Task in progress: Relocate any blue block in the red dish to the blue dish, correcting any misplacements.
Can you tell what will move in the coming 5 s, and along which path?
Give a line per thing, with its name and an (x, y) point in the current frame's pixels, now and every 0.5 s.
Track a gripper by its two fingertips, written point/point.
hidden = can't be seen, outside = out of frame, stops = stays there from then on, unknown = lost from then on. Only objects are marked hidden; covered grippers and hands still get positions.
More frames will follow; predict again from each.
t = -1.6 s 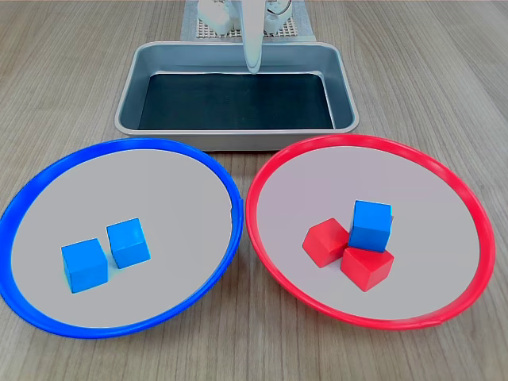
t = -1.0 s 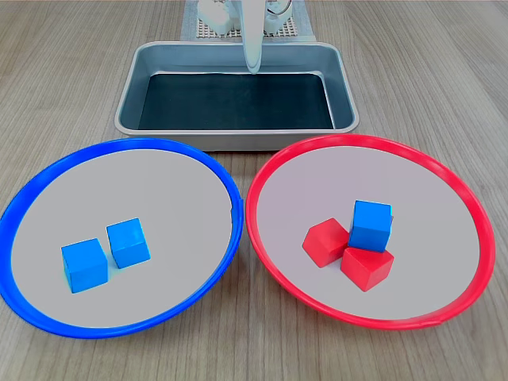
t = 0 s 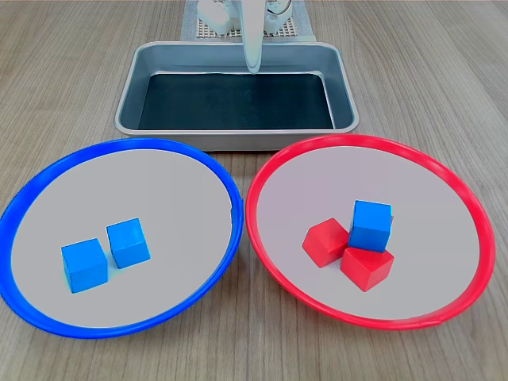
white robot gripper: (252, 67)/(254, 72) (249, 57)/(250, 62) (245, 47)/(247, 53) (246, 35)/(248, 41) (253, 22)/(256, 28) (264, 90)/(280, 83) (307, 155)/(321, 140) (348, 200)/(348, 187) (355, 231)/(357, 209) (364, 240)/(364, 213) (368, 243)/(368, 214)

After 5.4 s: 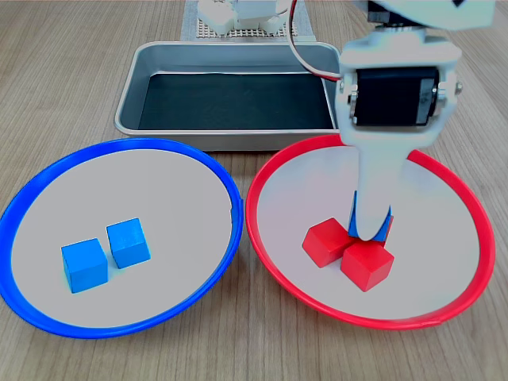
blue block: (371, 217) (354, 114) (173, 102) (148, 158) (154, 202) (166, 222) (160, 249) (155, 270) stops
white robot gripper: (366, 239)/(367, 213) (356, 133)/(345, 113) (163, 117)/(183, 101) (135, 176)/(158, 155) (142, 222)/(163, 197) (181, 183)/(197, 165) (218, 110)/(225, 107) (248, 54)/(249, 63) (252, 64)/(253, 70) (247, 68)/(248, 73) (247, 68)/(248, 73)

